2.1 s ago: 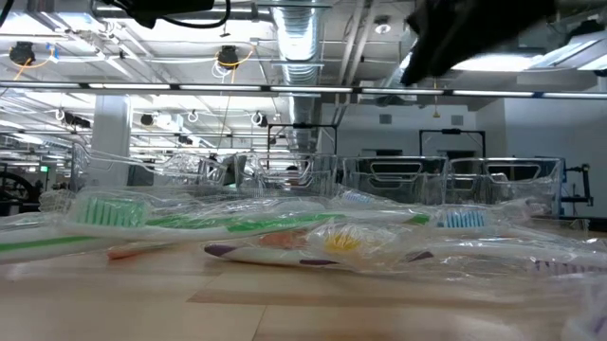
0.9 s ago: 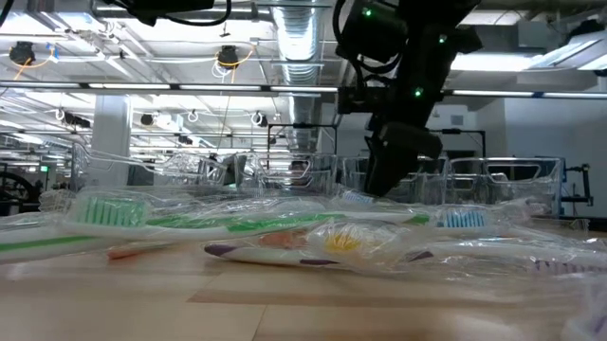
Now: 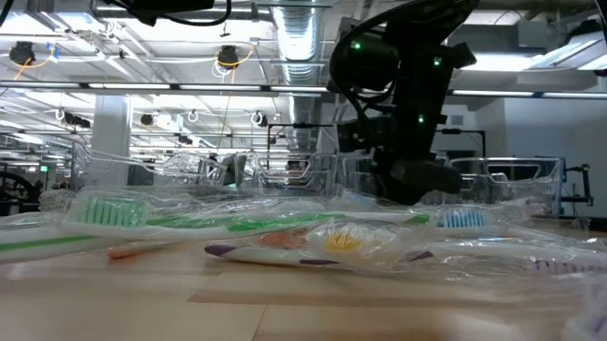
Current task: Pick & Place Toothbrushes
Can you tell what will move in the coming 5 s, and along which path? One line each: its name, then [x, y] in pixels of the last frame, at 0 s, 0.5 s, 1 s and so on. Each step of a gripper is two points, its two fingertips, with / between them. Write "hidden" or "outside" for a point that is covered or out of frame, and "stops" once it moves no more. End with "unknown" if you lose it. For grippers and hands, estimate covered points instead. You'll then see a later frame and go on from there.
wrapped orange toothbrush with yellow bristles: hidden [408, 197] [440, 137] [412, 89] [374, 17] [337, 4] [311, 10] [303, 13] [296, 16] [285, 27] [279, 46]
robot's left gripper: [211, 0]/outside [211, 0]/outside [210, 1]/outside [219, 19]/[214, 10] [245, 44]/[238, 32] outside outside outside outside outside outside
robot's right gripper: [386, 232]/[383, 228] [406, 203]/[404, 202] [432, 143]/[431, 143] [415, 104]/[415, 104] outside outside outside outside outside outside outside

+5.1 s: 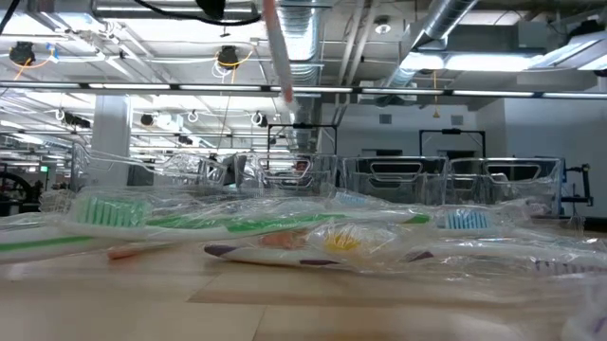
wrapped orange toothbrush with yellow bristles: [278, 49] [299, 47] [291, 98] [284, 149] [291, 164] [303, 180] stops
robot's left gripper: outside outside [298, 75]/[299, 75] [297, 127]/[298, 127] [287, 136]/[293, 132] [272, 148]/[287, 143] [278, 86]/[287, 71] [234, 28]/outside [237, 51]/[228, 20] [249, 58]/[241, 29] [247, 58]/[237, 27]
robot's right gripper: outside [509, 2]/[509, 8] [508, 6]/[509, 13] [508, 5]/[509, 13] [508, 5]/[509, 13] [508, 5]/[509, 13] [510, 4]/[510, 11] [502, 49]/[496, 54] [479, 165]/[466, 158] [497, 174]/[475, 174] [493, 192]/[476, 189]

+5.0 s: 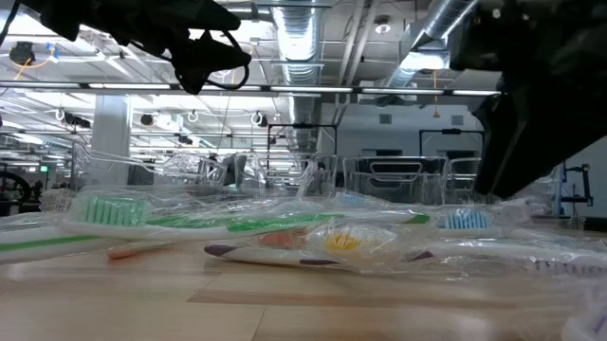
wrapped blue toothbrush: [440, 214] [440, 214] [442, 218] [443, 219] [446, 196] hidden hidden [389, 5] [387, 6] [353, 13] [300, 23]
robot's left gripper: [247, 58]/[237, 27] [244, 38]/[228, 3] [261, 53]/[246, 21] [278, 70]/[265, 42] [280, 60]/[267, 30] [283, 48]/[271, 17] outside outside outside outside outside
robot's right gripper: [493, 192]/[476, 189] [491, 205]/[476, 205] [494, 252]/[481, 245] [491, 244]/[489, 243] [487, 217]/[485, 216] [451, 67]/[448, 69] outside outside outside outside [389, 7]/[369, 27]

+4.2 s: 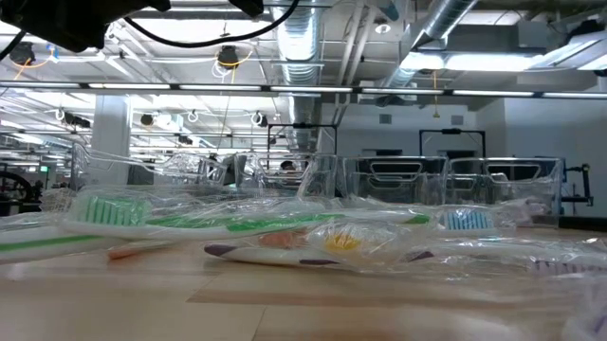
wrapped blue toothbrush: [385, 8] [332, 17] [279, 27] [230, 43] [199, 87] [168, 131] [156, 178] [156, 188] stops
robot's left gripper: outside outside outside [224, 10]/[224, 9] [195, 97]/[195, 97] [177, 125]/[178, 127] [162, 137]/[164, 142] [172, 128]/[175, 128] [178, 106]/[176, 94] [172, 99]/[161, 81] [166, 94]/[145, 69]
robot's right gripper: outside outside/[338, 11] [418, 7]/[392, 26] [444, 46]/[424, 54] [437, 51]/[421, 60] [436, 50]/[420, 59] [436, 50]/[420, 59] [444, 59]/[427, 65] [441, 51]/[425, 60] [432, 54]/[426, 68] [440, 130]/[437, 132]

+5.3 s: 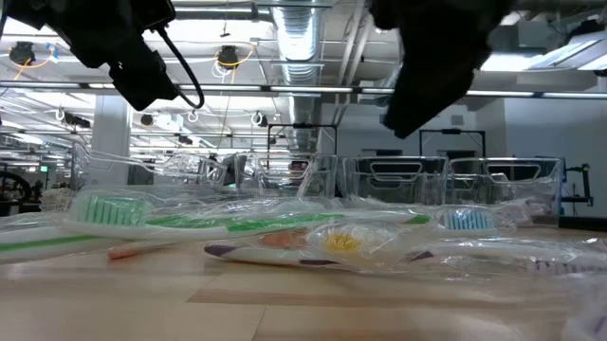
wrapped orange toothbrush with blue bristles: [391, 225] [391, 225] [391, 225] [391, 225] [393, 225] [406, 199] [422, 89] [415, 27] [411, 28] [404, 30] [387, 37]
robot's left gripper: [175, 95]/[159, 72] [179, 96]/[166, 72] [188, 97]/[178, 76] [189, 97]/[180, 76] [180, 124]/[170, 106] [189, 111]/[178, 91] [235, 45]/[219, 21] [289, 23]/outside outside outside outside
robot's right gripper: [390, 127]/[399, 135] [354, 149]/[378, 160] [355, 182]/[379, 190] [347, 228]/[372, 229] [347, 249]/[361, 245] [364, 234]/[364, 234] [354, 53]/[354, 54] outside [334, 2]/[334, 3] [330, 6]/[330, 7] [324, 15]/[324, 16]

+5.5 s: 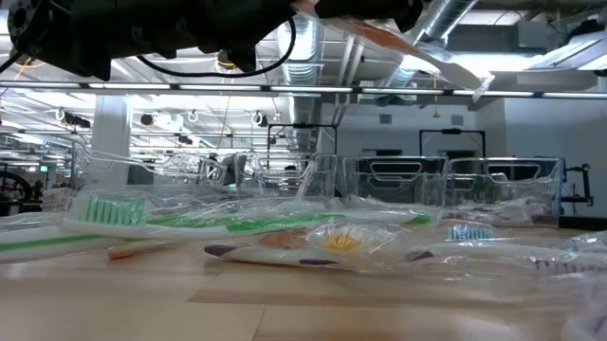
wrapped orange toothbrush with blue bristles: [385, 38] [356, 49] [327, 60] [298, 71] [293, 109] [289, 147] [285, 170] [273, 187] stops
robot's left gripper: outside outside outside [262, 30]/[263, 30] [272, 99]/[272, 100] [272, 121]/[275, 123] [269, 128]/[274, 131] [267, 127]/[276, 133] [263, 71]/[263, 63] [248, 70]/[241, 60] [248, 70]/[241, 60]
robot's right gripper: [323, 15]/[323, 16] [321, 7]/[325, 24] outside outside outside outside outside outside [520, 5]/[485, 40] outside/[567, 153] outside/[557, 205]

